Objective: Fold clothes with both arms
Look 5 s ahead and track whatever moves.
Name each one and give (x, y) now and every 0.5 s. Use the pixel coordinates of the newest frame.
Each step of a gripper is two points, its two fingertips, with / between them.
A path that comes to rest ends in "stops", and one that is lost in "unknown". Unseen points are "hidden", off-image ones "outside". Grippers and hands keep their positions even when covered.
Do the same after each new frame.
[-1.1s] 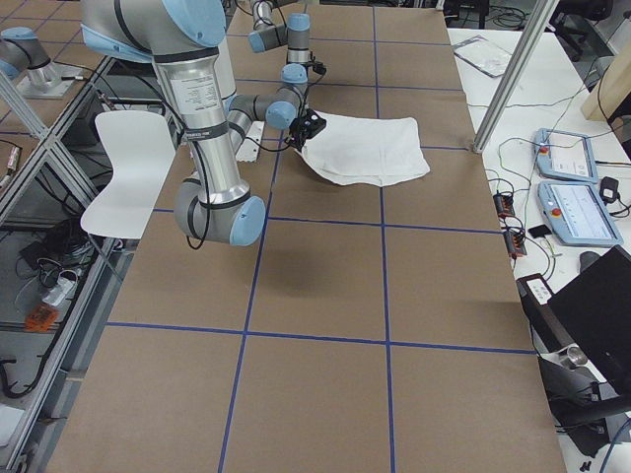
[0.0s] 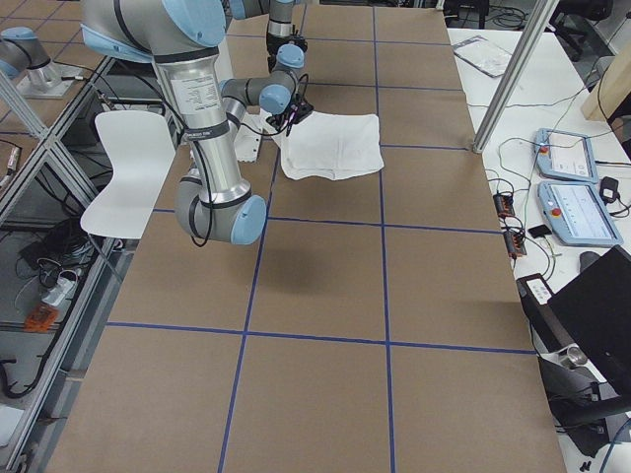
white cloth garment: (330, 144) (335, 143) (340, 143) (343, 143) stops
robot's left gripper: (274, 89)/(274, 90) (304, 89)/(304, 89) (329, 87)/(329, 87) (346, 89)/(346, 89) (356, 95)/(356, 95) (360, 100)/(360, 100) (360, 100)/(360, 101) (361, 100)/(363, 101) (368, 86)/(379, 92) (379, 66)/(387, 73) (393, 27)/(395, 37)
robot's right gripper: (279, 130)/(278, 131) (306, 134)/(305, 135) (330, 130)/(330, 131) (345, 131)/(344, 132) (355, 139)/(355, 139) (359, 141)/(359, 141) (363, 141)/(362, 142) (370, 141)/(362, 148) (374, 133)/(359, 147) (391, 137)/(379, 155) (412, 188)/(410, 210)

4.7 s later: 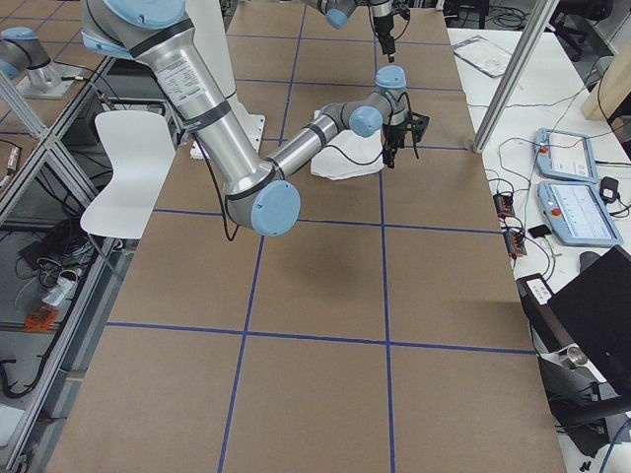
robot's left gripper: (385, 54)/(391, 62) (393, 16)/(393, 26) outside/(382, 3) outside outside outside stops
robot's right gripper: (401, 150)/(392, 168) (412, 208)/(413, 231) (398, 262)/(407, 290) (372, 291)/(379, 323) (366, 303)/(368, 337) (359, 312)/(356, 348) (351, 317)/(346, 354) (344, 304)/(340, 340) (341, 297)/(336, 332) stops

